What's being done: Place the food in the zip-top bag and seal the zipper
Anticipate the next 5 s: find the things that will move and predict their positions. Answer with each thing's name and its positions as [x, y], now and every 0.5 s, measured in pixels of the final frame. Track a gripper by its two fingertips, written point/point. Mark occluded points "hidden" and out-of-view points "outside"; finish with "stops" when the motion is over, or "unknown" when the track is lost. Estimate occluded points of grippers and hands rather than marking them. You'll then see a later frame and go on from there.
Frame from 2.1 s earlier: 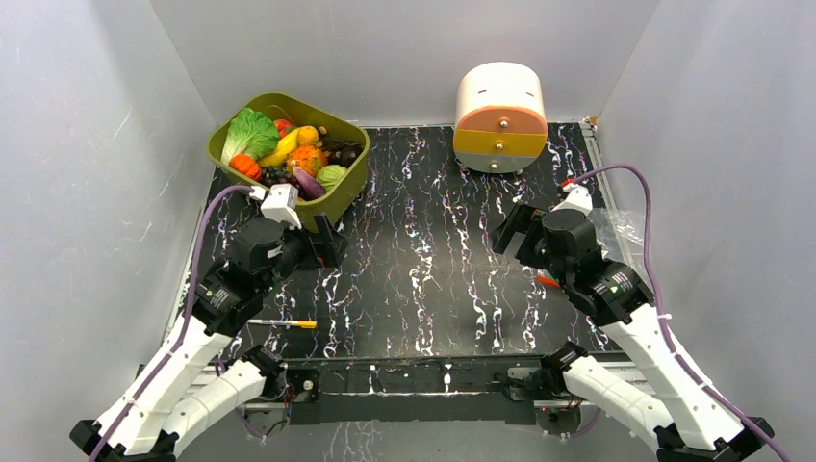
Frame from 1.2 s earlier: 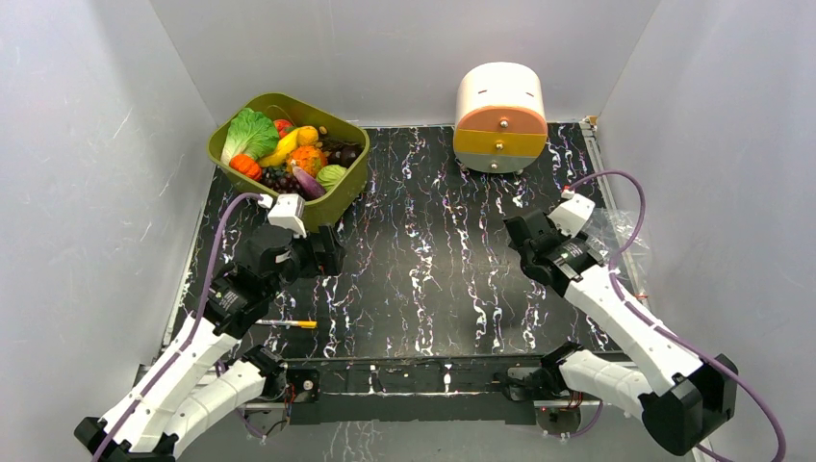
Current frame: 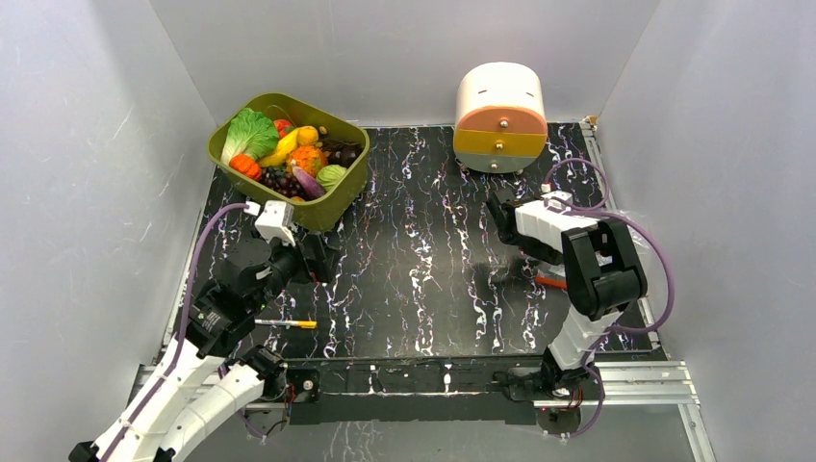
clear zip-top bag with orange zipper: [594, 251] [589, 250] [555, 240] [506, 233] [465, 235] [428, 234] [430, 223] [429, 221] [429, 223] [428, 224] [427, 230]
robot's left gripper: [304, 247]/[340, 249] [307, 249]/[341, 256] [328, 253]/[356, 267] [356, 253]/[378, 270] [379, 249]/[393, 273] [401, 256]/[410, 280] [413, 264]/[417, 277] [402, 250]/[411, 273] [405, 257]/[409, 269] [411, 255]/[414, 265] [413, 261]/[413, 261]
robot's right gripper: [549, 253]/[565, 260] [563, 265]/[563, 265] [521, 251]/[521, 251] [486, 248]/[486, 248] [454, 246]/[454, 246] [437, 227]/[437, 227] [434, 222]/[434, 222] [435, 221]/[435, 221] [434, 221]/[434, 221] [433, 220]/[433, 220] [434, 222]/[437, 226]

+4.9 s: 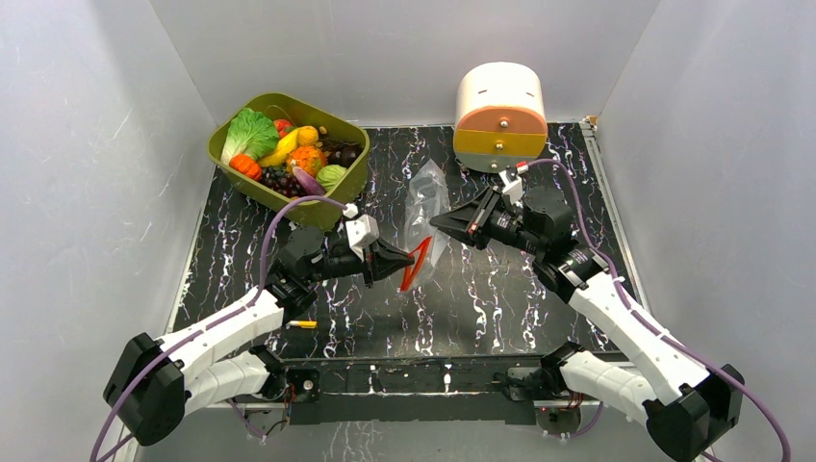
clear zip-top bag with orange zipper: [426, 225] [430, 255] [409, 240] [397, 230] [398, 232] [409, 233] [416, 238] [415, 243] [420, 245] [434, 248] [443, 245]
robot's left gripper: [415, 260]/[415, 260] [408, 262]/[408, 262] [397, 254]/[397, 254] [400, 227]/[400, 227] [404, 227]/[404, 227] [399, 229]/[399, 229] [391, 236]/[391, 236] [398, 240]/[398, 240] [404, 239]/[404, 239] [395, 240]/[395, 240] [386, 240]/[386, 240]
robot's right gripper: [432, 220]/[432, 220] [441, 225]/[456, 239] [451, 231]/[474, 244] [437, 219]/[461, 225] [403, 228]/[431, 229] [430, 223]/[440, 224] [461, 221]/[462, 221] [432, 242]/[457, 245] [423, 235]/[446, 237] [459, 229]/[467, 230] [477, 226]/[477, 226]

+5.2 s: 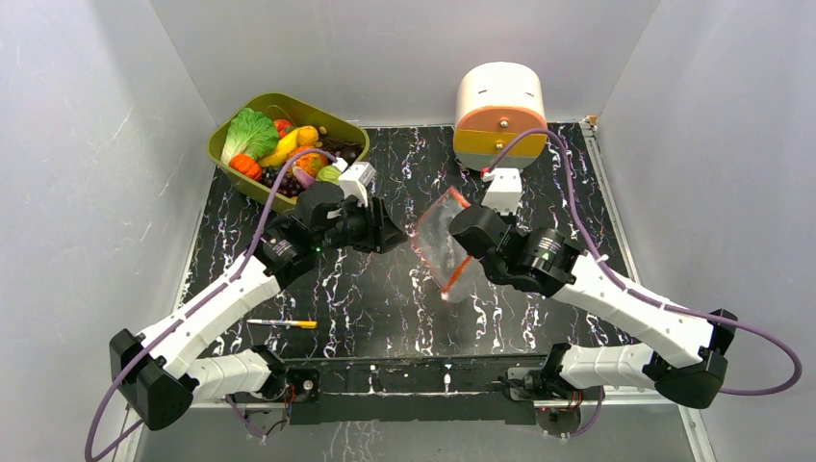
clear zip-top bag with orange zipper: [446, 244] [482, 240] [467, 256] [441, 259] [431, 259] [430, 254] [430, 251] [433, 249] [434, 248] [432, 250] [427, 253]
small orange pumpkin: [245, 167] [245, 167] [245, 167] [245, 167] hidden hidden hidden hidden hidden [263, 160] [276, 155]
robot's left gripper: [393, 233]/[405, 235] [368, 218]/[402, 224] [331, 201]/[364, 202] [294, 171]/[328, 180] [242, 154]/[280, 160] [232, 159]/[269, 166] [228, 162]/[264, 171] [231, 166]/[263, 176] [239, 161]/[267, 168] [245, 151]/[277, 155] [277, 171]/[307, 177]
robot's right gripper: [480, 230]/[480, 230] [499, 225]/[499, 225] [472, 242]/[472, 242] [449, 248]/[449, 248] [443, 247]/[443, 247] [443, 240]/[443, 240] [443, 237]/[443, 237] [446, 235]/[446, 235] [447, 234]/[447, 234] [444, 239]/[444, 239] [437, 244]/[437, 244]

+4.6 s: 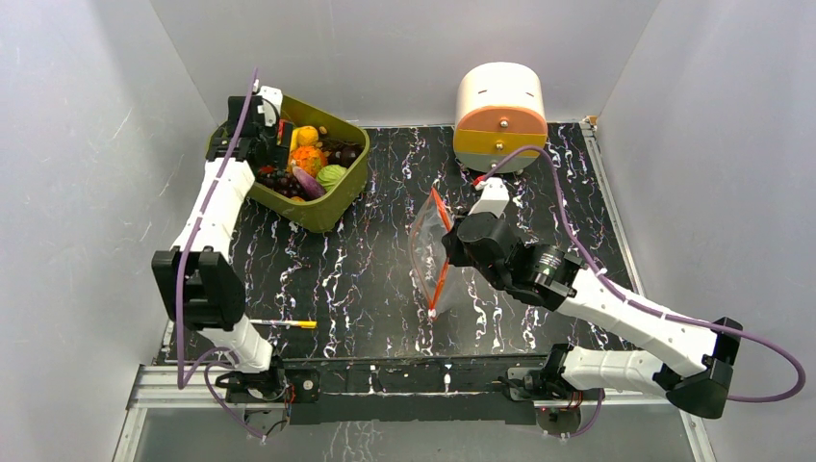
clear zip-top bag with orange zipper: [432, 250] [425, 253] [416, 257] [404, 256] [393, 253] [399, 251] [404, 253] [404, 254] [397, 253] [390, 252] [410, 251]
small orange pumpkin: [263, 160] [282, 160] [332, 199] [359, 223] [375, 236] [380, 237] [375, 241] [373, 246] [376, 257] [378, 268] [412, 275]
robot's left gripper: [244, 153]/[275, 158] [270, 168]/[301, 173] [324, 190]/[345, 201] [359, 217]/[366, 228] [377, 229]/[377, 237] [374, 231]/[383, 236] [364, 236]/[380, 240] [364, 239]/[382, 243] [359, 238]/[377, 244] [372, 242]/[373, 242] [377, 236]/[377, 236]
robot's right gripper: [445, 239]/[445, 239] [439, 242]/[439, 242] [424, 244]/[424, 244] [411, 239]/[411, 239] [402, 238]/[402, 238] [395, 234]/[395, 234] [391, 234]/[391, 234] [391, 235]/[391, 235] [397, 234]/[397, 234] [400, 237]/[400, 237] [433, 237]/[433, 237]

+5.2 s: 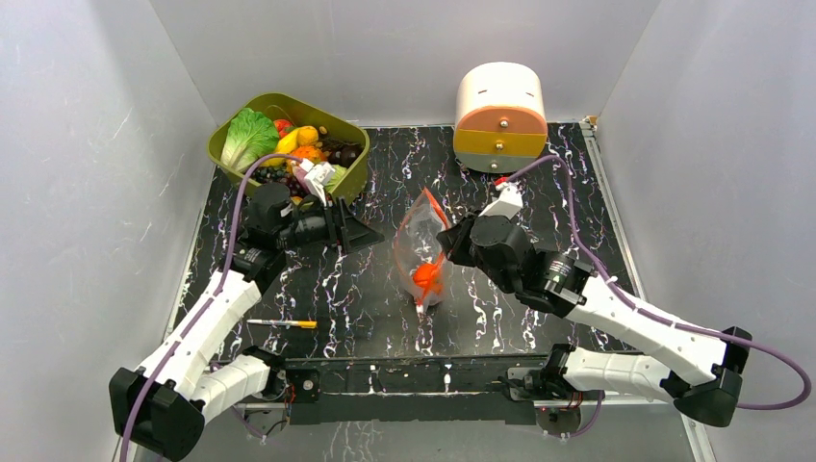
clear zip-top bag with orange zipper: [421, 250] [440, 248] [447, 245] [446, 246] [437, 238] [433, 234] [436, 232] [440, 231] [445, 240] [441, 251] [436, 254]
small orange pumpkin: [428, 278] [449, 275] [446, 272] [447, 271] [440, 263] [435, 261] [435, 260] [437, 259] [444, 267] [439, 279] [435, 283]
green leafy lettuce: [249, 138] [249, 138] [249, 138] [249, 138] [249, 138] [249, 138] [249, 136] [253, 131] [259, 110] [281, 121] [324, 147]
robot's left gripper: [374, 232]/[383, 235] [342, 204]/[371, 209] [300, 172]/[334, 181] [240, 147]/[275, 154] [224, 146]/[258, 152] [231, 148]/[260, 154] [244, 147]/[250, 148] [247, 139]/[250, 139] [256, 124]/[259, 123] [283, 142]/[285, 142] [324, 161]/[325, 161]
robot's right gripper: [440, 235]/[440, 235] [458, 231]/[458, 231] [465, 233]/[465, 233] [459, 232]/[459, 232] [446, 222]/[446, 222] [446, 221]/[446, 221] [449, 219]/[449, 219] [454, 218]/[454, 218] [460, 226]/[460, 226] [454, 240]/[454, 240] [445, 240]/[445, 240]

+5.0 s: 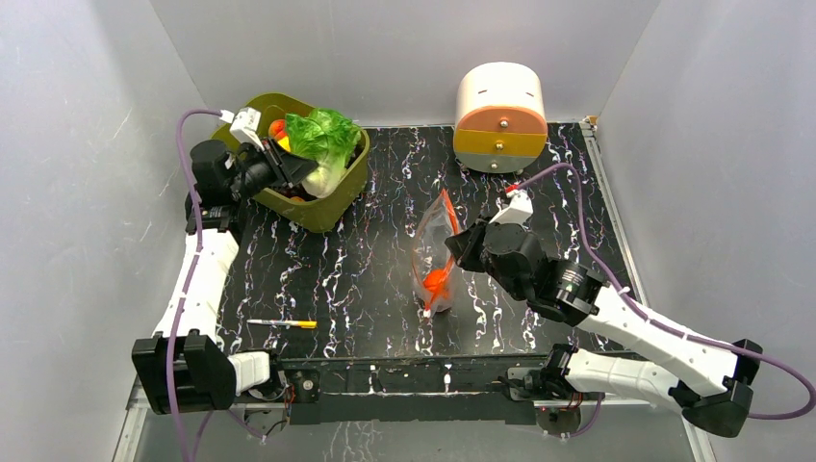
clear zip-top bag with orange zipper: [436, 254] [423, 249] [412, 245] [403, 244] [396, 244] [401, 250] [412, 254] [444, 252] [439, 257] [432, 262] [440, 265]
small orange pumpkin: [436, 283] [422, 280] [412, 277] [403, 275] [402, 275] [409, 286] [424, 292] [472, 293] [455, 297] [432, 303] [436, 306]
green leafy lettuce: [323, 147] [349, 148] [372, 158] [382, 167] [387, 177] [385, 182] [384, 197] [388, 259] [361, 285] [331, 290] [318, 296]
robot's left gripper: [314, 162]/[316, 162] [341, 164]/[342, 164] [360, 175]/[360, 174] [375, 192]/[374, 191] [375, 197]/[375, 197] [372, 205]/[372, 205] [374, 210]/[376, 212] [365, 214]/[375, 223] [354, 215]/[369, 227] [347, 233]/[366, 247] [312, 241]/[341, 260]
robot's right gripper: [448, 240]/[448, 240] [437, 236]/[437, 236] [423, 232]/[423, 232] [413, 229]/[413, 229] [409, 221]/[409, 221] [412, 214]/[412, 214] [411, 210]/[411, 210] [419, 217]/[419, 217] [421, 223]/[421, 223] [432, 236]/[432, 236] [444, 240]/[444, 240]

